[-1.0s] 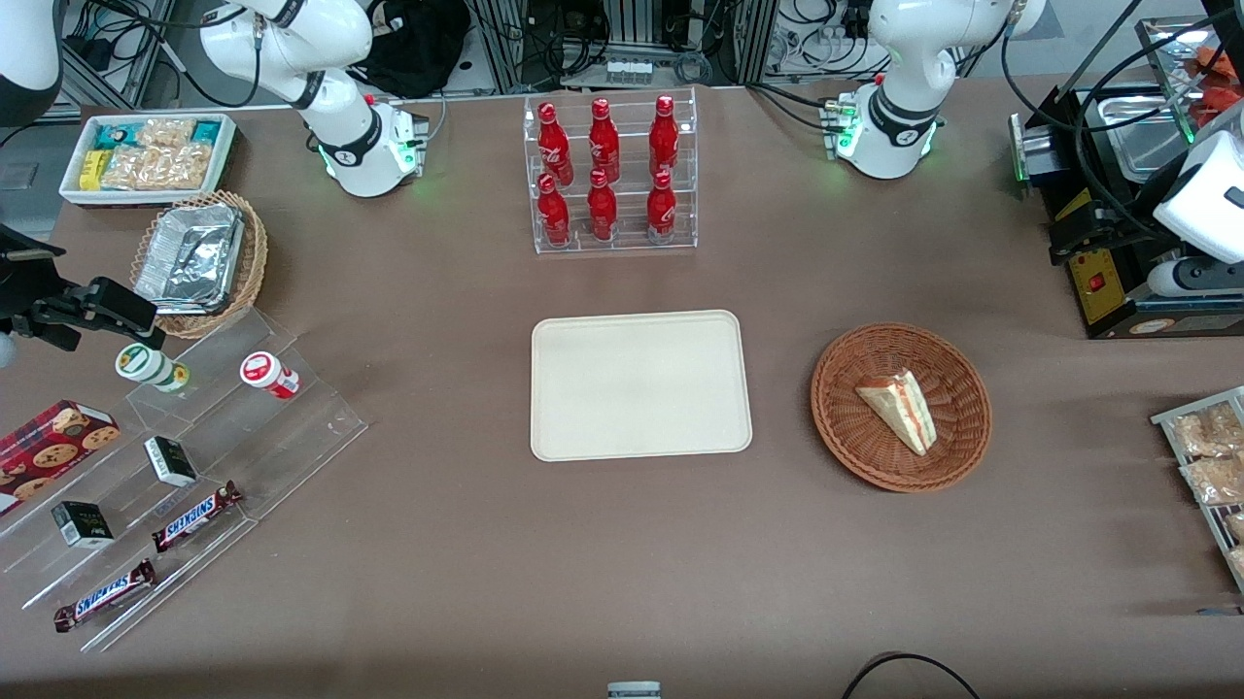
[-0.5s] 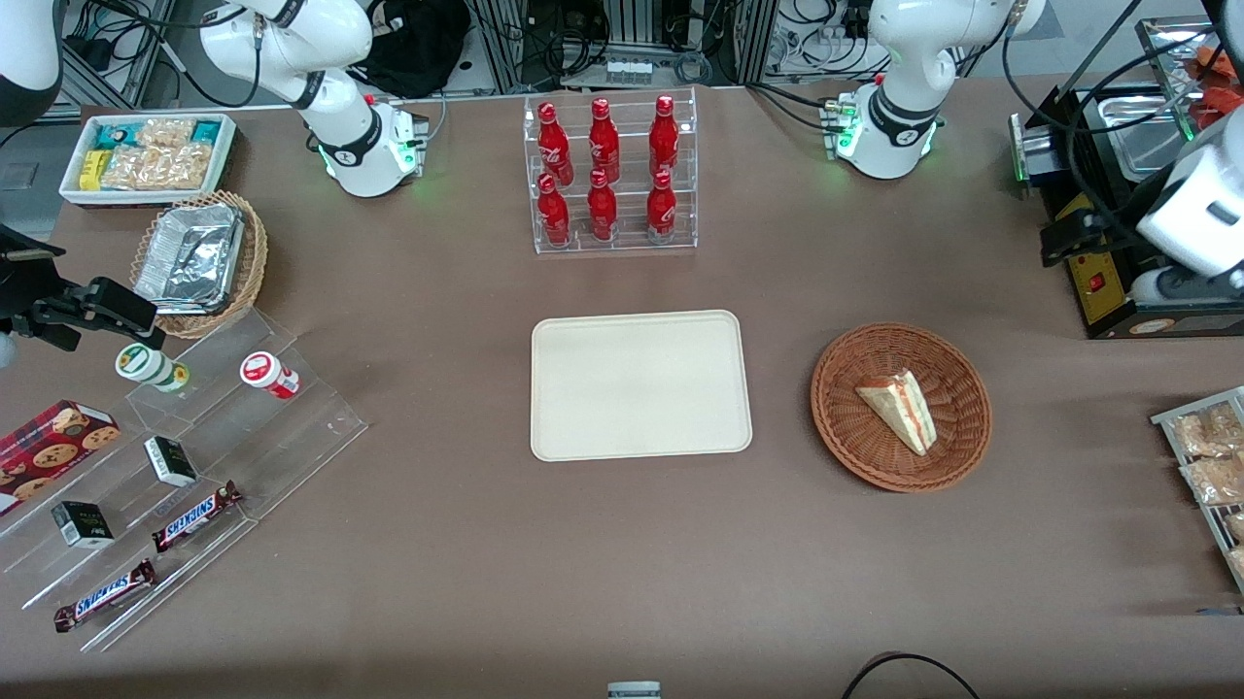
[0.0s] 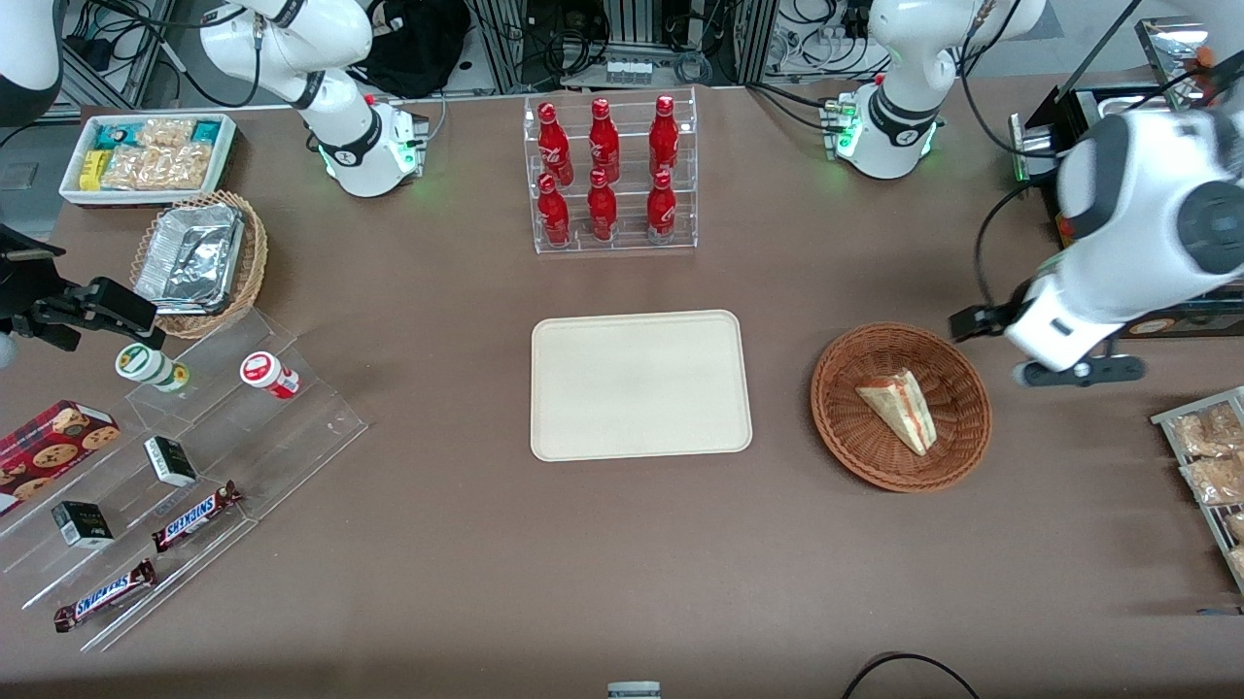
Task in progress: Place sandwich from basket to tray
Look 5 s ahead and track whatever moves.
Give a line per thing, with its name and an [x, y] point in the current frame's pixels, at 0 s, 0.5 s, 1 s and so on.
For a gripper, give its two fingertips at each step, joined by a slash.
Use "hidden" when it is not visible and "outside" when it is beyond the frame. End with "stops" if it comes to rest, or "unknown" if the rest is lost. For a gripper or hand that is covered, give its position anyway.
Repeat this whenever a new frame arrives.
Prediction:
triangular sandwich: [900, 410] [900, 410] [900, 410] [901, 412] [904, 415] [873, 386] [753, 382] [658, 377] [638, 373] stops
gripper: [962, 334]/[1028, 329] [900, 371]/[951, 353] [881, 393]/[923, 367] [878, 405]/[907, 387] [911, 400]/[919, 394] [851, 360]/[860, 356] [705, 355]/[714, 355] [650, 354]/[657, 354] [634, 348]/[645, 349] [630, 355]/[678, 350] [755, 337]/[815, 314]

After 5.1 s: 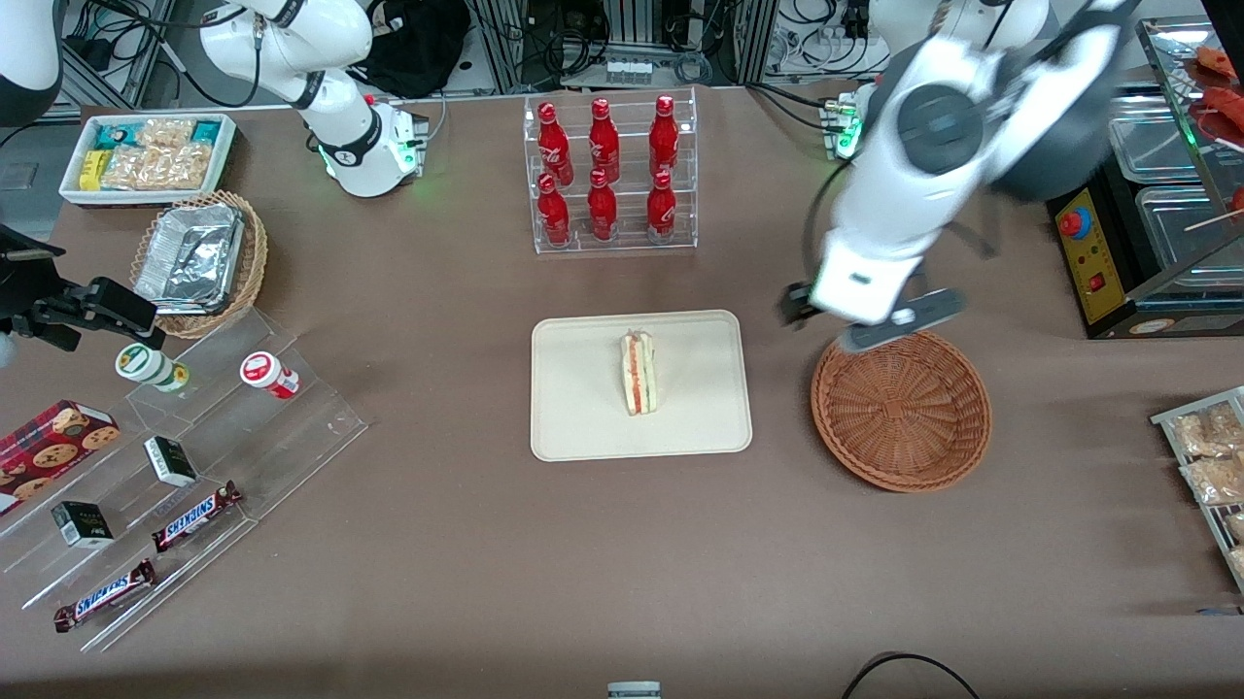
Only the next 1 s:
gripper: [801, 322]/[864, 298] [940, 263]/[1013, 246] [1001, 261]/[1078, 248]

